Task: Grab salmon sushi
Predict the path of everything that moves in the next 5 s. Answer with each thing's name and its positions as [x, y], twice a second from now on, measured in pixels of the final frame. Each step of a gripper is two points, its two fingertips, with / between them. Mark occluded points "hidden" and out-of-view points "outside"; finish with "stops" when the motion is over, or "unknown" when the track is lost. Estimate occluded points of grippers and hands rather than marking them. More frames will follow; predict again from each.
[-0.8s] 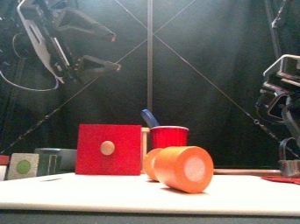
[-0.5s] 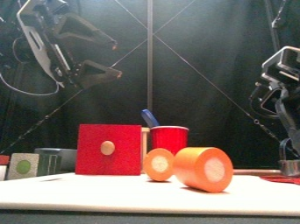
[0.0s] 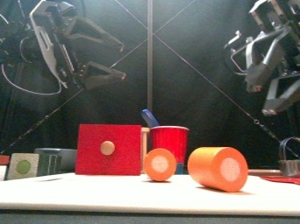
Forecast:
orange toy carrot piece: [218, 169] [205, 169] [194, 169] [194, 169] [214, 169] [212, 169] [210, 169] [204, 169] [198, 169] [200, 169] [207, 169]
left gripper: [122, 49]/[125, 77] [129, 40]/[131, 68] [134, 37]/[135, 62] [135, 50]/[133, 72] [132, 64]/[130, 79] [117, 83]/[112, 88] [102, 102]/[95, 97] [65, 113]/[59, 106] [22, 122]/[17, 115] [3, 137]/[0, 133] [0, 153]/[0, 152]
right gripper: [253, 90]/[266, 113] [223, 68]/[227, 86] [198, 54]/[196, 68] [197, 69]/[197, 80] [197, 73]/[198, 85] [197, 80]/[199, 91] [198, 87]/[199, 97] [199, 94]/[201, 103] [200, 101]/[203, 109] [201, 105]/[205, 113] [202, 106]/[206, 114]

